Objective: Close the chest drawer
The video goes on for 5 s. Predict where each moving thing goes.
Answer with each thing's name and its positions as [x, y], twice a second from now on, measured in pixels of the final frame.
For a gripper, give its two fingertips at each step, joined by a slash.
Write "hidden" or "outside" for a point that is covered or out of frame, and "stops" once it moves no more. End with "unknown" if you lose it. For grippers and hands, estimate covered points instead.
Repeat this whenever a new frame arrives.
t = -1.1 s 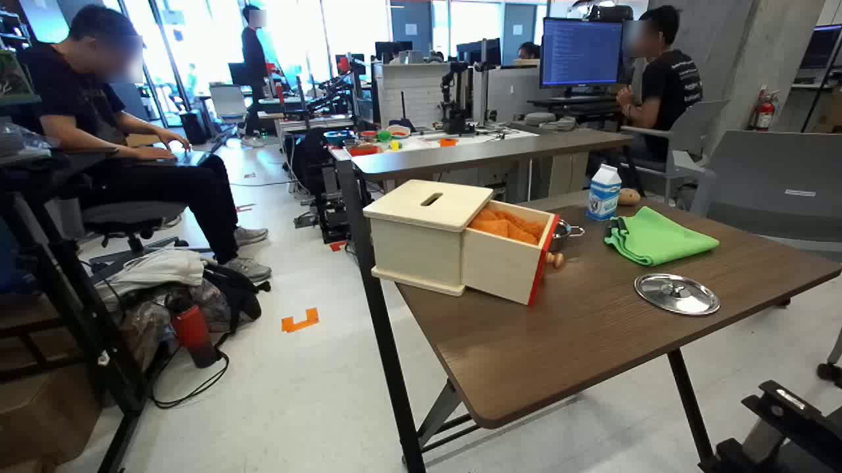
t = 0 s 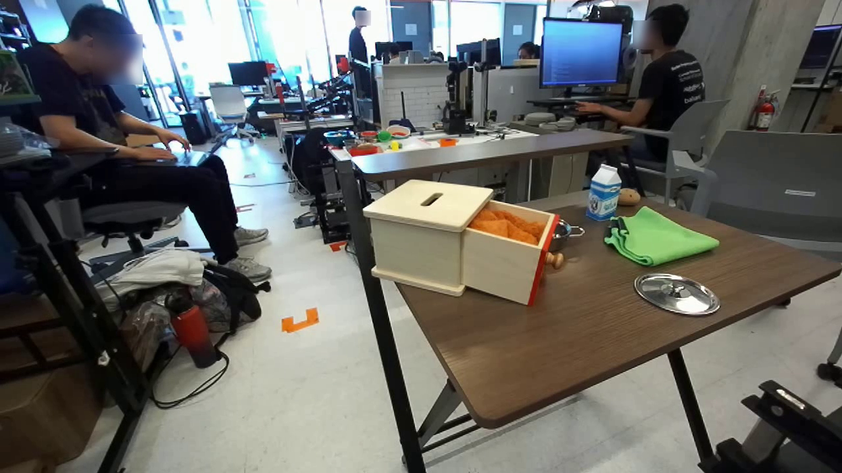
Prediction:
wooden drawer with red front: [505, 251] [505, 251] [505, 251] [505, 251] [505, 251] [505, 251] [505, 251] [504, 251] [495, 250] [471, 245] [447, 239]
gripper: outside outside outside/[805, 276] [787, 255]/[718, 282] [755, 251]/[687, 273] [755, 241]/[685, 263] [679, 241]/[632, 262] [603, 244]/[578, 271] [551, 260]/[538, 290] [524, 245]/[513, 273] [494, 233]/[481, 258]

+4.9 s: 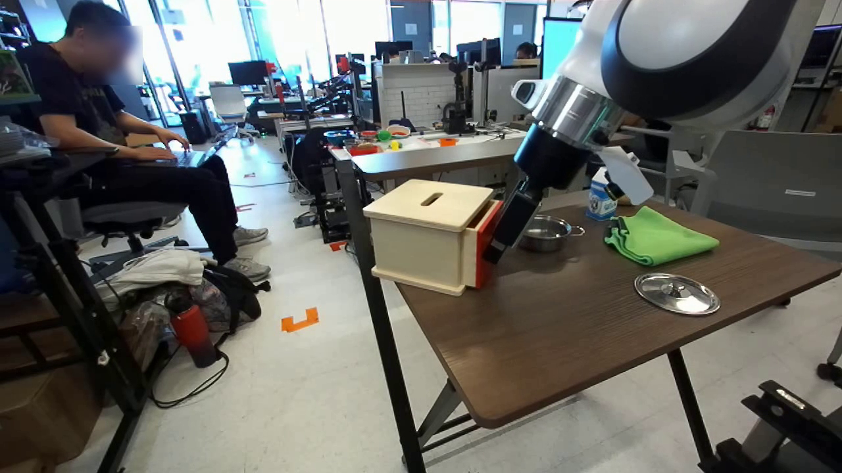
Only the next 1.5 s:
wooden drawer with red front: [453, 240] [436, 236] stops
gripper: [500, 234]/[488, 260] [482, 234]/[468, 258] [480, 234]/[465, 258] [493, 237]/[481, 262]

